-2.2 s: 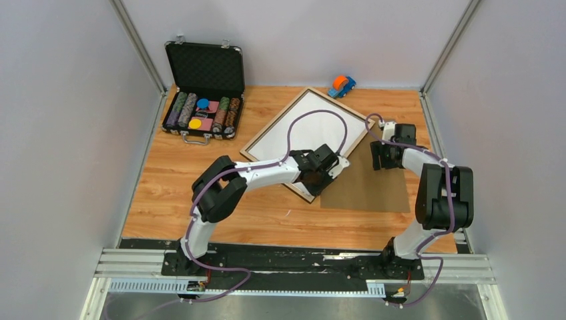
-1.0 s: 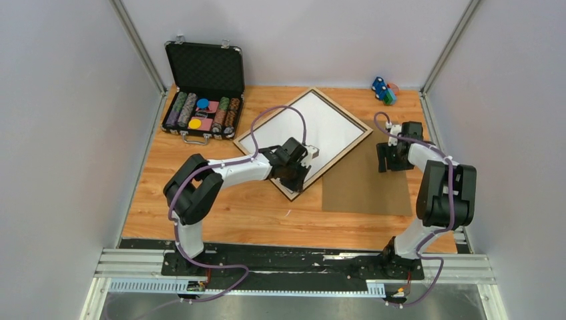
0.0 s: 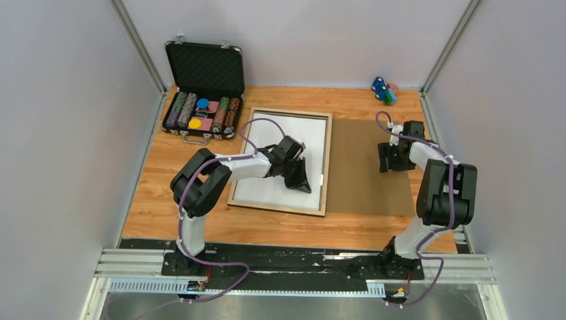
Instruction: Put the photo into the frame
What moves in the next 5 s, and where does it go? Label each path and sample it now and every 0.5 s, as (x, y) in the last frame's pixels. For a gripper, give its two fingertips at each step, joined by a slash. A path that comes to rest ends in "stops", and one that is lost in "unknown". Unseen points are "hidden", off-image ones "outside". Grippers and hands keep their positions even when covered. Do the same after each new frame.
robot's left gripper: (310, 190)/(310, 190) (301, 176)/(315, 176) (273, 143)/(294, 151) (260, 136)/(281, 145) (252, 134)/(274, 142) (258, 133)/(279, 141) (291, 138)/(309, 141) (330, 167)/(347, 170) (326, 173)/(346, 177) stops
robot's right gripper: (380, 171)/(396, 170) (362, 164)/(381, 162) (325, 147)/(340, 147) (322, 152)/(329, 153) (321, 151)/(323, 151) (312, 154)/(321, 155) (343, 143)/(356, 145) (399, 157)/(412, 163) (398, 164)/(410, 170) (399, 164)/(411, 170) (404, 162)/(415, 166)

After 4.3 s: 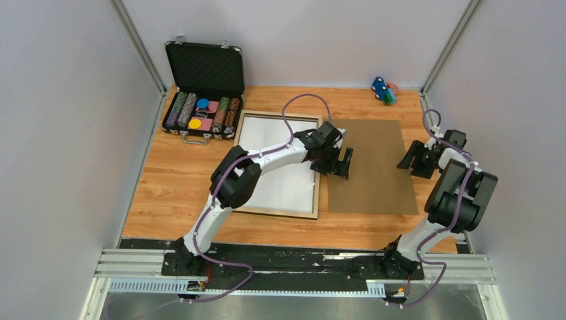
brown backing board: (368, 165) (369, 165) (370, 164) (371, 158) (371, 152) (364, 152) (356, 151) (348, 149) (340, 149) (326, 149) (325, 160)
robot's left gripper: (327, 173)/(347, 178) (328, 173)/(348, 178) (330, 173)/(350, 178) (330, 174)/(350, 177) (330, 175)/(349, 179) (330, 182)/(348, 186) (325, 180)/(343, 183) (318, 160)/(335, 164) (306, 124)/(322, 123) (313, 116)/(328, 108) (304, 150)/(318, 141)
robot's right gripper: (398, 166)/(410, 172) (404, 162)/(415, 167) (400, 159)/(410, 163) (402, 158)/(409, 160) (399, 133)/(406, 133) (386, 131)/(393, 130) (369, 131)/(375, 128) (354, 138)/(360, 135) (343, 140)/(348, 137) (332, 143)/(337, 139) (333, 148)/(339, 145)

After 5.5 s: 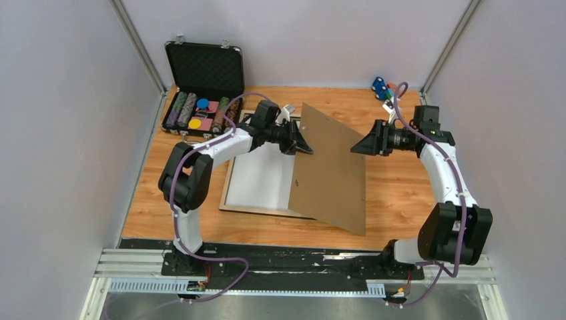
brown backing board: (330, 170) (325, 151) (285, 145) (257, 147) (262, 147) (266, 151) (271, 153) (274, 156) (274, 155) (276, 156) (278, 159)
robot's left gripper: (311, 152)/(312, 151) (302, 135)/(302, 135) (256, 128)/(256, 128) (235, 133)/(235, 133) (239, 132)/(239, 132) (244, 136)/(244, 136) (250, 137)/(250, 137) (252, 140)/(252, 140) (252, 141)/(252, 141) (256, 140)/(256, 140) (257, 144)/(257, 143)
robot's right gripper: (351, 149)/(358, 149) (358, 153)/(364, 154) (362, 141)/(371, 142) (347, 147)/(356, 149) (348, 151)/(357, 152) stops

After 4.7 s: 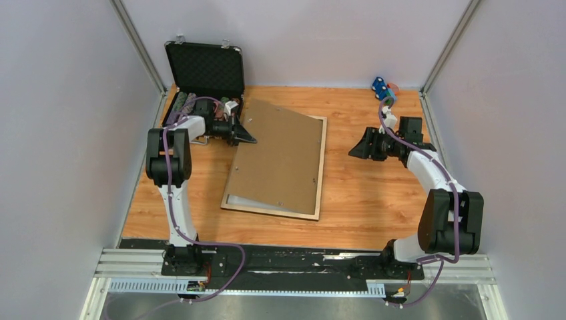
wooden picture frame: (278, 164) (280, 165) (281, 165) (282, 166) (282, 166) (282, 166) (283, 166) (286, 167) (305, 176) stops
brown backing board: (278, 156) (279, 161) (281, 164) (282, 164) (282, 166) (282, 166) (283, 166) (286, 167) (305, 176) stops
robot's left gripper: (257, 141)/(257, 141) (256, 152)/(258, 147) (262, 163)/(274, 155) (250, 162)/(268, 158) (236, 148)/(257, 150) (231, 148)/(251, 153) (230, 148)/(250, 153) (230, 149)/(250, 154) (243, 152)/(261, 156) (256, 146)/(273, 152) (257, 145)/(272, 149)
robot's right gripper: (349, 153)/(358, 154) (349, 153)/(359, 154) (349, 153)/(359, 154) (349, 153)/(358, 154) (347, 153)/(357, 154) (328, 155)/(338, 156) (322, 156)/(328, 157) (328, 156)/(330, 156) (346, 165)/(349, 165) stops

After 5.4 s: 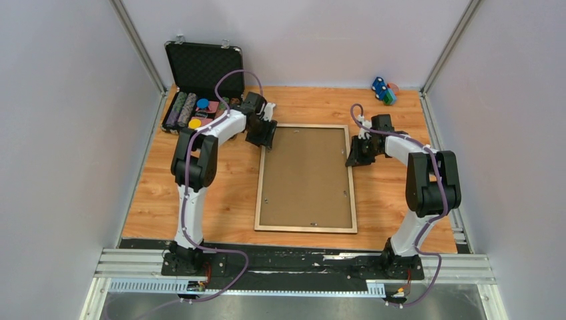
wooden picture frame: (306, 177) (306, 177) (306, 177) (306, 179) (306, 180) (308, 179) (310, 176) (312, 173) (314, 171) stops
brown backing board: (306, 177) (306, 177) (306, 177) (306, 179) (306, 180) (308, 179) (310, 176) (312, 173) (314, 171) stops
robot's left gripper: (260, 145)/(271, 148) (262, 146)/(269, 148) (263, 147)/(269, 148) (263, 148)/(268, 150) (262, 150)/(267, 152) (252, 156)/(269, 166) (250, 175)/(265, 189) (256, 177)/(270, 191) (265, 177)/(279, 190) stops
robot's right gripper: (346, 165)/(349, 165) (347, 165)/(350, 165) (347, 166)/(350, 166) (347, 166)/(350, 167) (346, 167)/(349, 168) (346, 168)/(349, 168) (346, 167)/(349, 168) (356, 158)/(359, 160) stops

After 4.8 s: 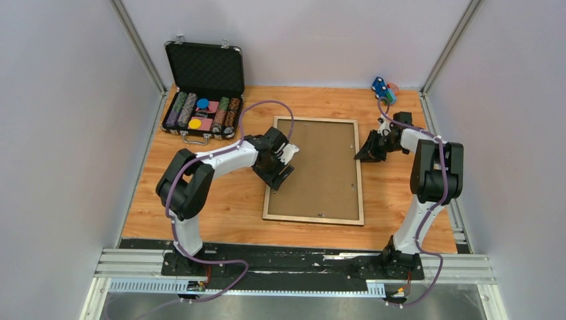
wooden picture frame: (315, 170) (315, 170) (315, 170) (315, 170) (317, 173) (315, 177) (313, 180) stops
brown backing board: (315, 170) (315, 170) (315, 170) (315, 170) (317, 173) (315, 177) (313, 180) stops
robot's left gripper: (266, 179)/(277, 190) (266, 181)/(274, 190) (263, 180)/(276, 195) (260, 150)/(277, 162) (266, 154)/(278, 160) (276, 159)/(276, 159) stops

